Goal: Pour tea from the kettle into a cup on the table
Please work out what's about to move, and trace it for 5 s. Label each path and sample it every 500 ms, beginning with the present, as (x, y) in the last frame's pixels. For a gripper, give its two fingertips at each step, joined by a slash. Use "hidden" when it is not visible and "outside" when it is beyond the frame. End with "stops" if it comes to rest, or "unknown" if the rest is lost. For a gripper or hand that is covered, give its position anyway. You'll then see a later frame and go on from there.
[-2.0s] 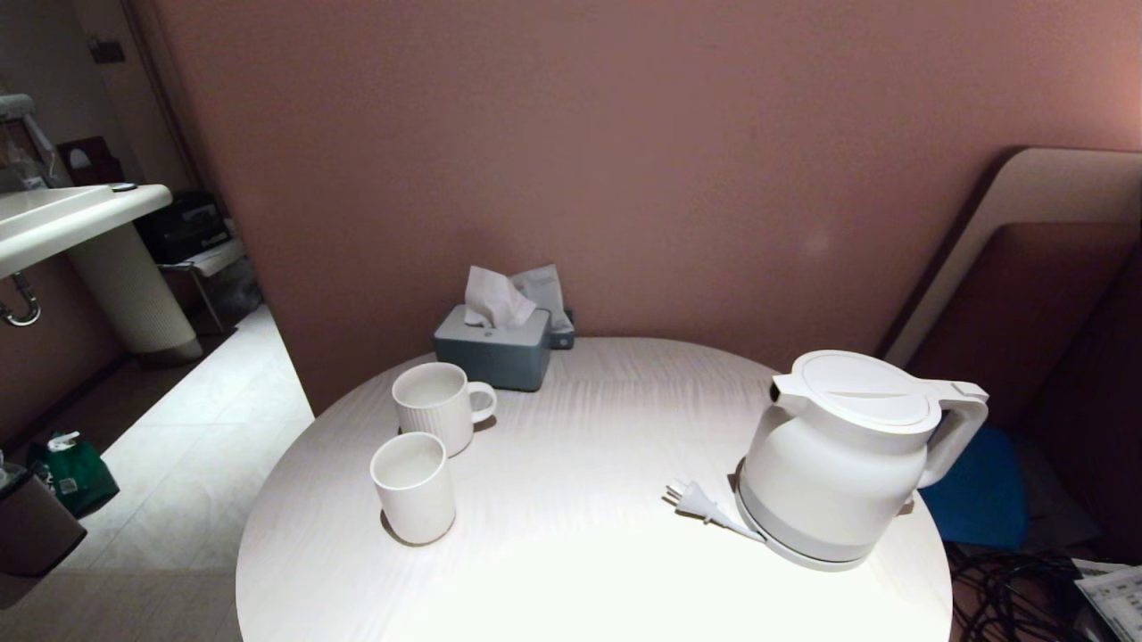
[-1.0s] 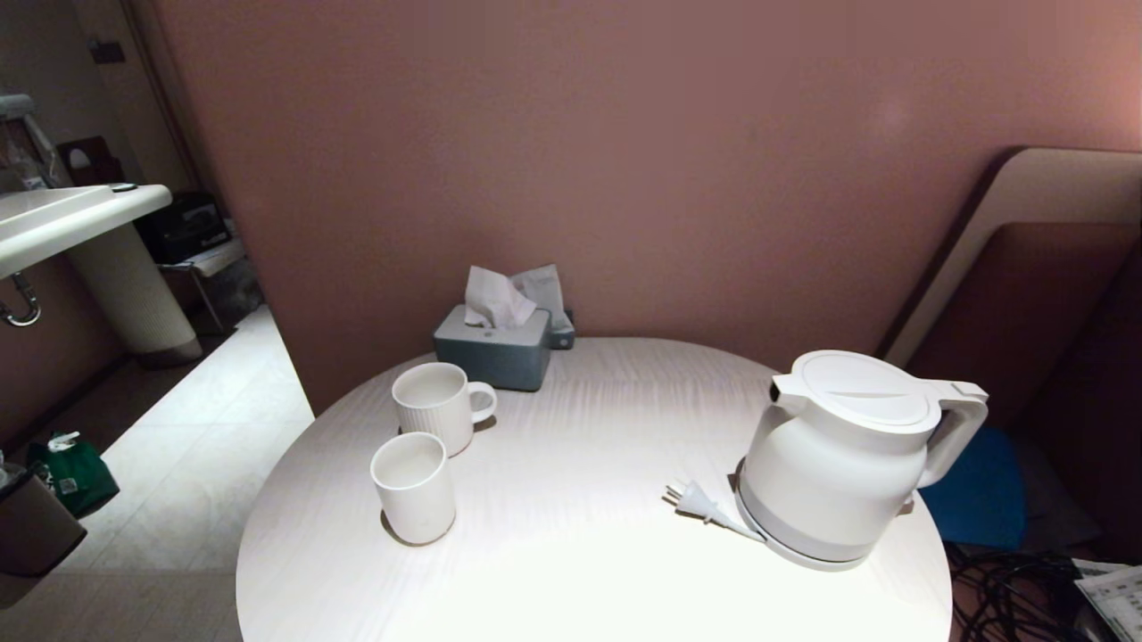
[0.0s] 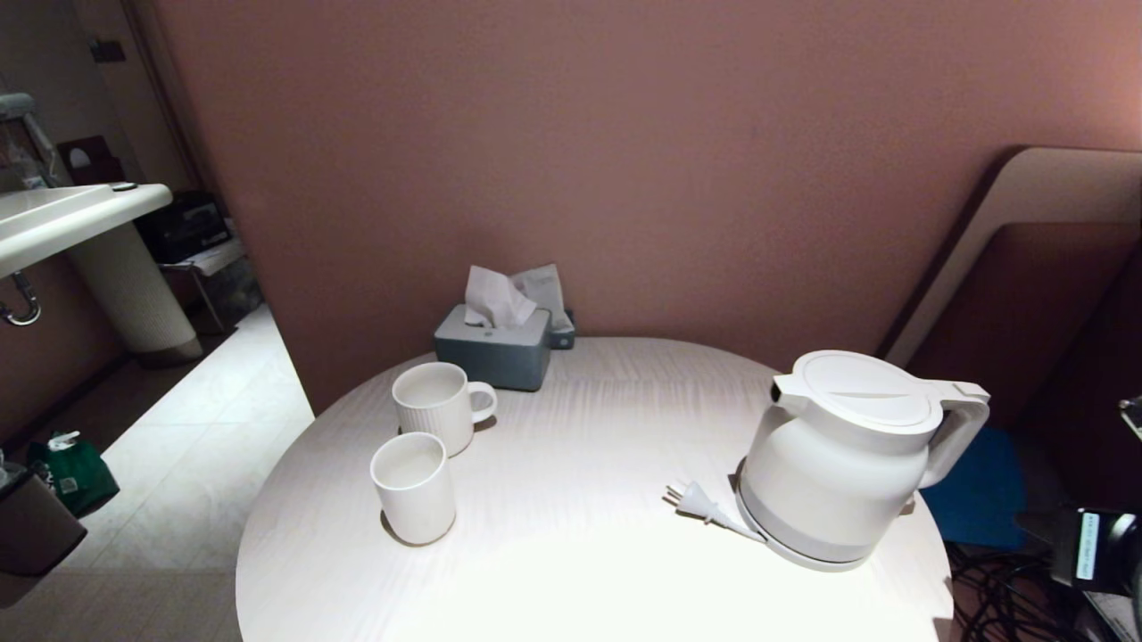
robot's right gripper: (1016, 506)/(1019, 507) (967, 478)/(970, 479) (955, 476)/(983, 479) (937, 464)/(1013, 469) (926, 451)/(1017, 459) (907, 431)/(999, 440) (896, 413)/(988, 421) (896, 404)/(988, 411) (925, 409)/(952, 411) (923, 416)/(937, 417) (908, 417)/(922, 417)

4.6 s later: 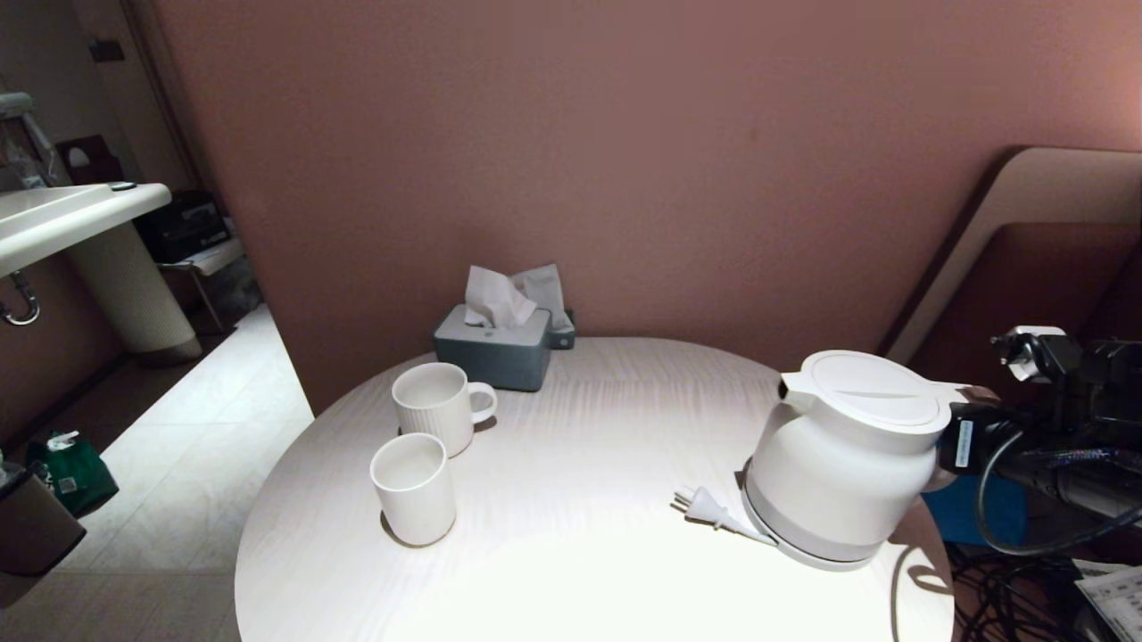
white electric kettle: (855, 457) (848, 443) (841, 430) (832, 410) (815, 364) (778, 327) (717, 312) (660, 305) (609, 304) (561, 307) (540, 322)
robot's right gripper: (921, 417)/(934, 417) (908, 412)/(921, 413) (913, 380)/(928, 381) (907, 348)/(923, 349) (900, 295)/(917, 297) (857, 247)/(876, 248) (800, 231)/(820, 231) (744, 219)/(764, 218) (688, 211)/(708, 209) (628, 203)/(648, 198) (598, 221)/(617, 215)

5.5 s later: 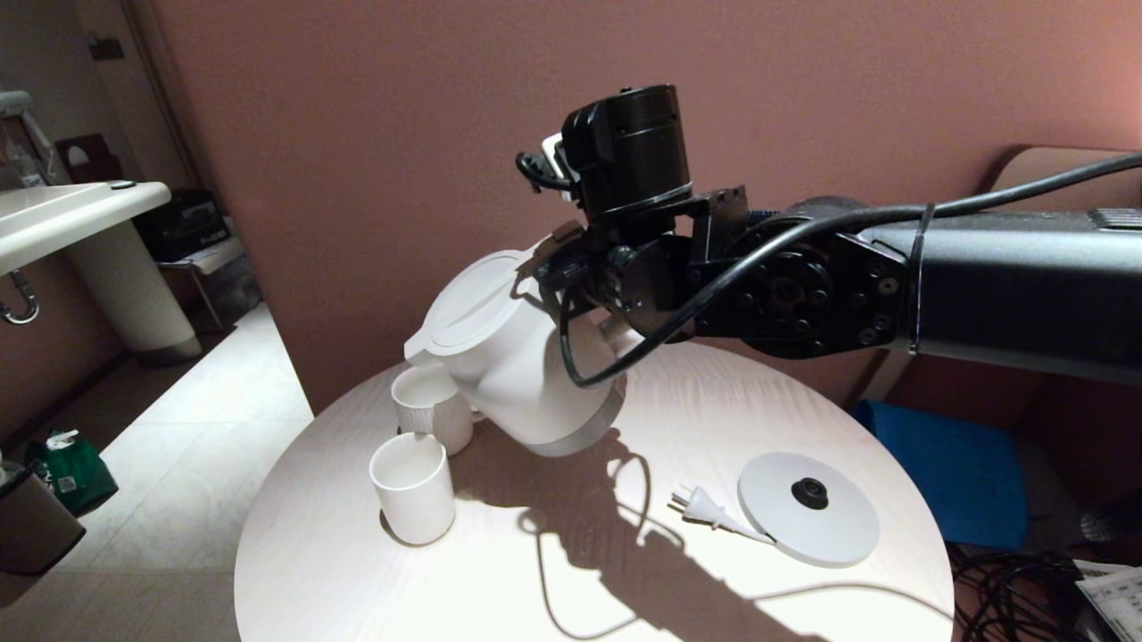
white electric kettle: (521, 350) (509, 381) (512, 395) (517, 393) (518, 395) (518, 395) (520, 393) (520, 386) (520, 381) stops
robot's right gripper: (577, 245)/(595, 238) (554, 276)/(572, 267) (548, 290)/(564, 280) (544, 285)/(560, 273) (536, 291)/(551, 278) (531, 289)/(546, 276) (530, 289)/(543, 275) (530, 277)/(542, 264) stops

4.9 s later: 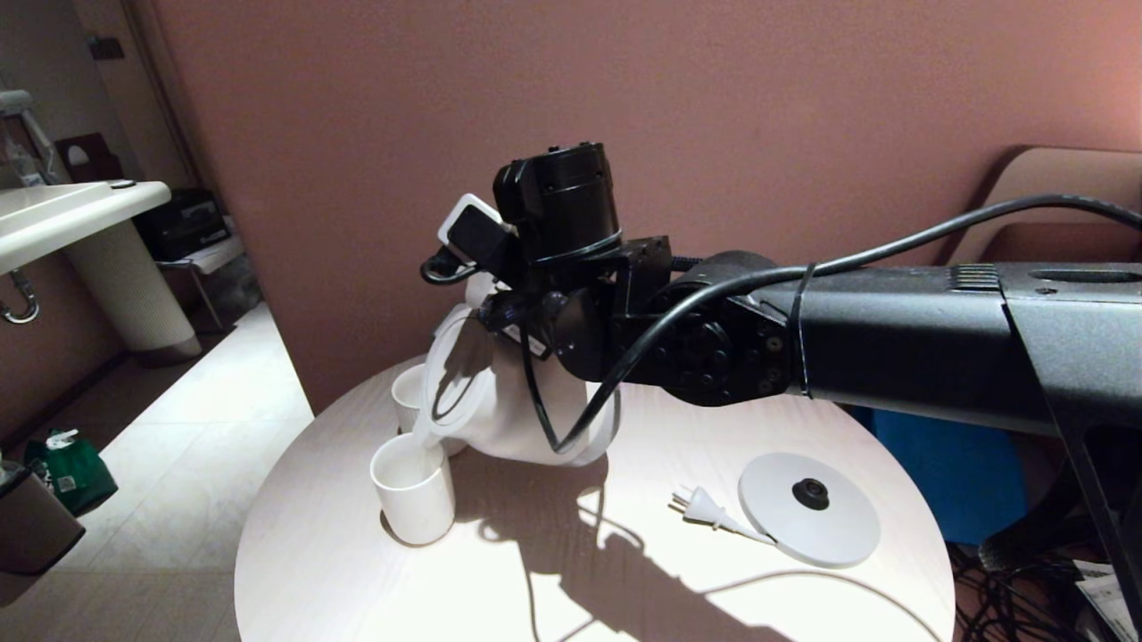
white electric kettle: (521, 373) (521, 376) (521, 376) (521, 376) (521, 379) (518, 379) (523, 384) (530, 392) (603, 387) (693, 379) (782, 370)
robot's right gripper: (532, 269)/(544, 256) (532, 273)/(543, 260) (532, 274)/(543, 260) (532, 274)/(543, 261) (531, 279)/(542, 266) (530, 278)/(541, 264) (531, 276)/(542, 264) (559, 292)/(573, 283) (648, 275)/(663, 270) (748, 261)/(766, 260) (862, 298)/(880, 300)

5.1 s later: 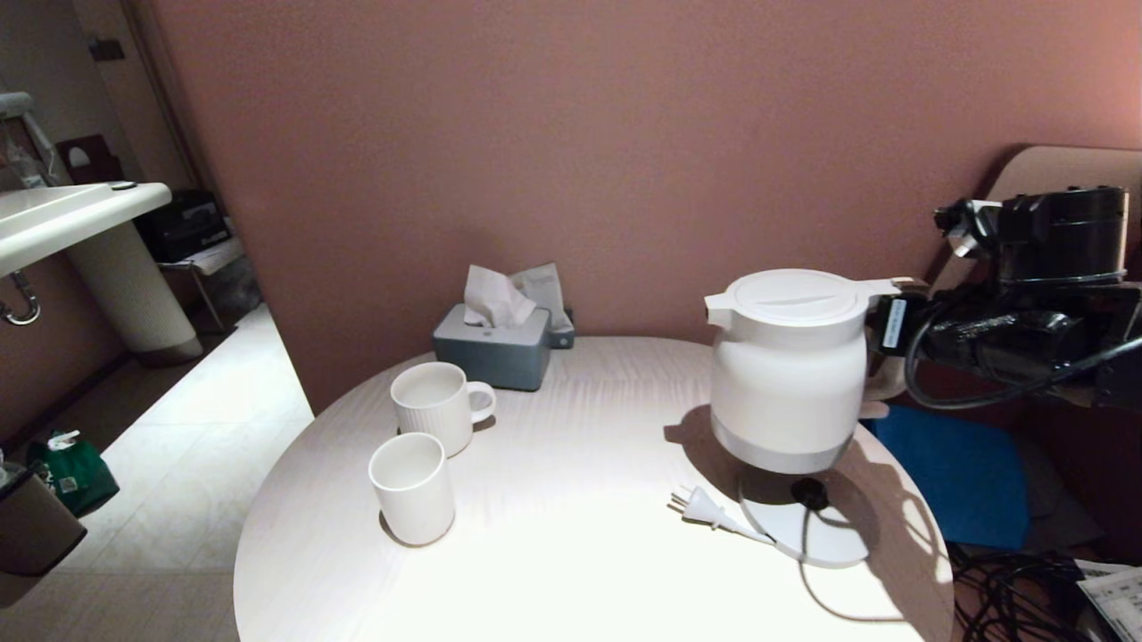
white electric kettle: (794, 369) (824, 421) (842, 429) (844, 436) (846, 432) (842, 435) (840, 441) (845, 453) stops
robot's right gripper: (873, 305)/(890, 308) (906, 353)/(924, 357) (921, 362)/(938, 366) (917, 375)/(934, 379) (921, 370)/(938, 374) (909, 383)/(925, 386) (913, 392)/(928, 395) (919, 415)/(934, 417) (911, 408)/(942, 413) (895, 409)/(962, 418) (903, 432)/(986, 440)

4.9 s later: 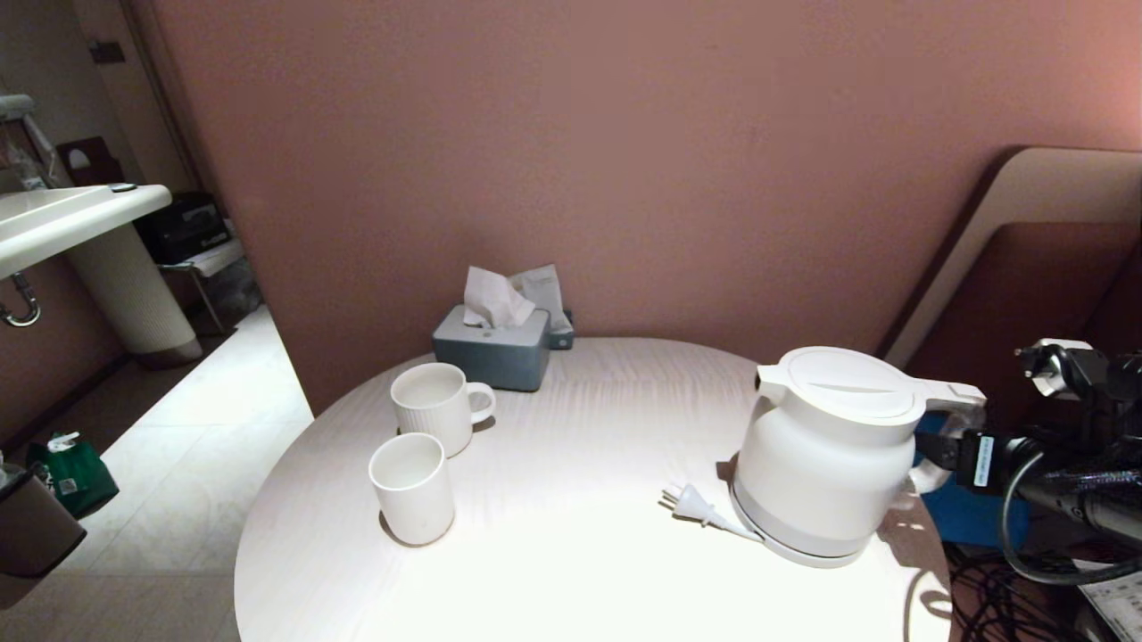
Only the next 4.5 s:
robot's right gripper: (899, 427)/(978, 434) (922, 437)/(1015, 443) (994, 437)/(1107, 442) (1069, 475)/(1138, 474) outside outside outside outside outside outside

